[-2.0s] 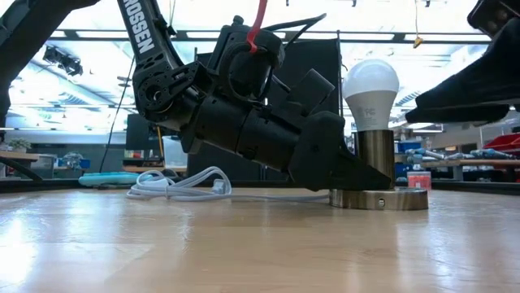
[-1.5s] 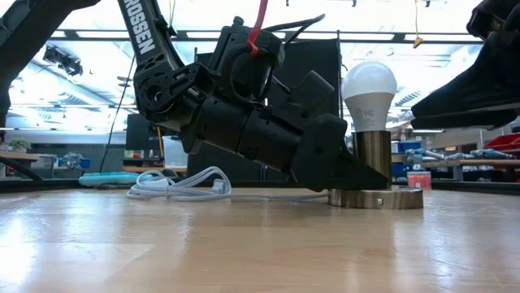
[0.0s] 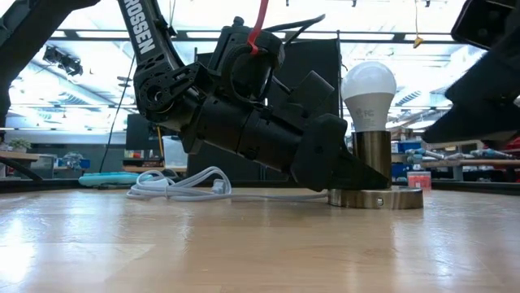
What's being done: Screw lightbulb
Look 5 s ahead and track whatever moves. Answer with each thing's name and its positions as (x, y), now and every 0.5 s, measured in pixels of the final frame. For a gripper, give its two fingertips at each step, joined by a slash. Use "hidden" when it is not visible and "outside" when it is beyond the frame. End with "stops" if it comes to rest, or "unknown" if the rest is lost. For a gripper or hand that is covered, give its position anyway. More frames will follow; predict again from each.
white light bulb: (369, 95) (369, 95) (368, 95) (368, 95) (368, 95) (368, 95) (367, 96) (367, 97) (366, 97) (365, 98) (359, 102)
brushed metal lamp base: (375, 177) (375, 177) (374, 177) (374, 177) (374, 177) (374, 177) (373, 177) (372, 177) (372, 177) (370, 177) (362, 177)
robot's left gripper: (369, 185)/(383, 188) (369, 185)/(383, 188) (369, 185)/(383, 188) (368, 185)/(382, 188) (368, 185)/(382, 188) (368, 185)/(382, 188) (368, 186)/(382, 189) (368, 187)/(382, 189) (367, 186)/(382, 189) (366, 185)/(381, 188) (356, 183)/(372, 185)
robot's right gripper: (447, 99)/(423, 138) (440, 107)/(424, 138) (431, 68)/(424, 97) (439, 132)/(430, 144) (435, 130)/(427, 141) (413, 114)/(416, 129) (377, 114)/(394, 123) (459, 74)/(462, 97) (471, 60)/(471, 78) (417, 137)/(433, 142) (365, 113)/(393, 118)

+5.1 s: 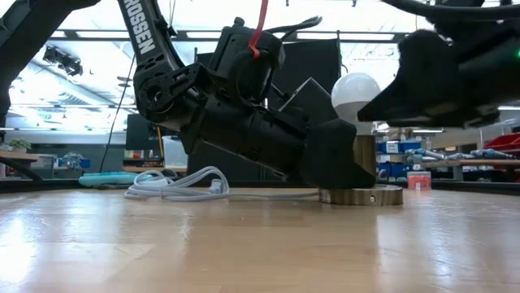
white light bulb: (357, 103) (343, 107) (340, 107) (342, 107) (343, 107) (343, 107) (342, 107) (342, 107) (340, 106) (341, 105) (342, 103)
brushed metal lamp base: (360, 177) (349, 177) (347, 176) (345, 176) (344, 176) (344, 176) (344, 176) (344, 176) (344, 175) (345, 174) (350, 174)
robot's left gripper: (355, 183)/(371, 185) (344, 181)/(362, 182) (342, 180)/(360, 181) (338, 184)/(356, 186) (337, 184)/(355, 187) (337, 185)/(355, 188) (337, 185)/(354, 189) (336, 185)/(354, 189) (338, 185)/(355, 189) (340, 185)/(357, 190) (346, 185)/(363, 190)
robot's right gripper: (360, 116)/(389, 121) (349, 128)/(378, 131) (337, 131)/(368, 131) (338, 138)/(366, 134) (339, 126)/(365, 130) (330, 126)/(358, 127) (318, 128)/(345, 128) (318, 123)/(343, 123) (323, 127)/(339, 126) (327, 127)/(342, 125) (332, 133)/(343, 132)

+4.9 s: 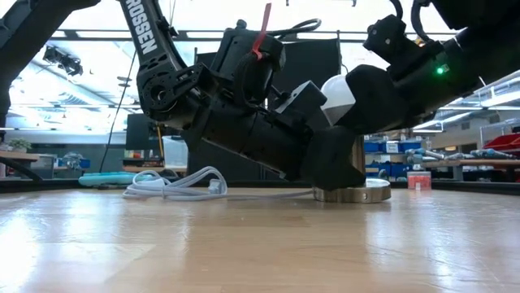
white light bulb: (342, 103) (344, 102) (352, 97) (360, 87) (365, 66) (366, 55) (364, 71) (367, 80) (369, 89) (366, 96) (360, 100)
brushed metal lamp base: (349, 174) (353, 174) (365, 174) (378, 174) (393, 169) (399, 165) (390, 172) (385, 175) (379, 177) (371, 177) (365, 177)
robot's left gripper: (345, 185)/(362, 190) (350, 186)/(365, 191) (364, 186)/(378, 190) (378, 184)/(388, 190) (391, 180)/(397, 187) (403, 173)/(401, 177) (392, 186)/(392, 188) (386, 186)/(389, 189) (380, 192)/(385, 195) (365, 188)/(378, 191) (360, 186)/(374, 189)
robot's right gripper: (331, 133)/(343, 131) (332, 135)/(342, 132) (345, 125)/(350, 127) (350, 125)/(351, 126) (355, 110)/(348, 115) (368, 82)/(349, 95) (360, 93)/(348, 109) (375, 70)/(362, 90) (404, 85)/(395, 99) (400, 93)/(401, 109) (354, 120)/(367, 128)

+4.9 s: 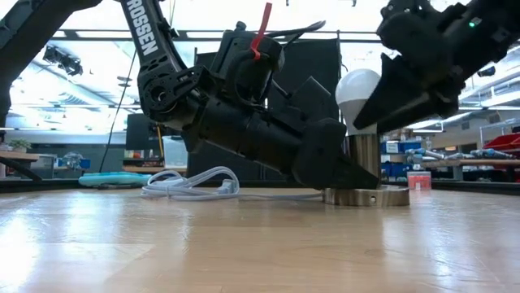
white light bulb: (360, 100) (361, 100) (361, 100) (362, 100) (359, 100) (358, 100) (361, 99) (359, 95) (500, 184) hidden hidden
brushed metal lamp base: (365, 177) (364, 177) (364, 177) (364, 177) (364, 177) (365, 177) (366, 177) (365, 177) (346, 173) (342, 175) (338, 177)
robot's left gripper: (360, 186)/(374, 189) (360, 187)/(374, 190) (360, 187)/(374, 190) (360, 187)/(374, 190) (361, 187)/(374, 190) (359, 186)/(373, 190) (361, 187)/(374, 190) (360, 187)/(374, 190) (345, 182)/(361, 180) (350, 178)/(364, 172) (331, 160)/(355, 156)
robot's right gripper: (357, 127)/(370, 134) (385, 127)/(396, 132) (372, 104)/(380, 115) (377, 130)/(386, 133) (377, 115)/(381, 126) (377, 136)/(390, 140) (381, 121)/(389, 131) (396, 146)/(409, 144) (413, 150)/(429, 147) (466, 143)/(471, 139) (467, 137)/(474, 136)

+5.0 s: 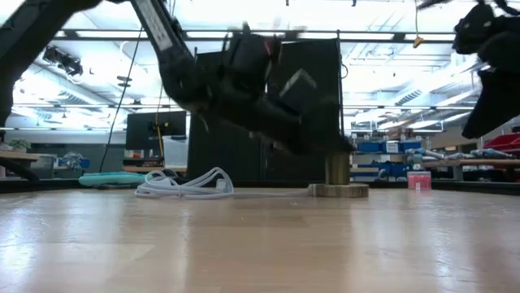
white light bulb: hidden hidden hidden hidden hidden (518, 220) (490, 216) (479, 212) (473, 207) (479, 199) (492, 188)
robot's left gripper: (331, 160)/(355, 156) (336, 83)/(352, 78) (307, 70)/(284, 44) (373, 58)/outside (444, 115)/outside (444, 155)/outside (435, 163)/outside (400, 152)/(454, 161) (405, 117)/(434, 104) (407, 158)/(452, 201) (371, 145)/(406, 169)
robot's right gripper: (467, 137)/(474, 136) (518, 111)/(498, 122) outside outside outside outside outside/(494, 215) (472, 132)/(455, 142) outside outside/(487, 115) (488, 128)/(464, 126)

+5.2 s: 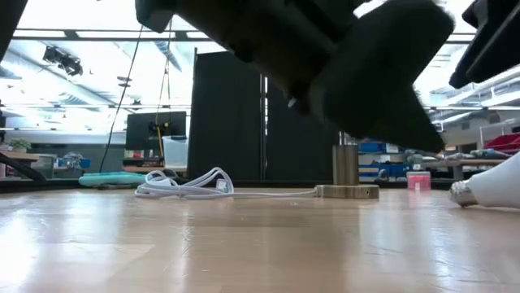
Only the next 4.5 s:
robot's left gripper: (389, 134)/(430, 150) (408, 34)/(461, 9) (342, 19)/outside (275, 45)/(279, 32) (229, 41)/(216, 19) (160, 85)/(124, 53) (98, 68)/(63, 43) (85, 100)/(54, 75) (84, 88)/(54, 63) (68, 100)/(37, 77)
robot's right gripper: (472, 82)/(452, 87) (469, 51)/(458, 62) (457, 42)/(447, 49) outside outside outside outside outside outside outside/(466, 6)

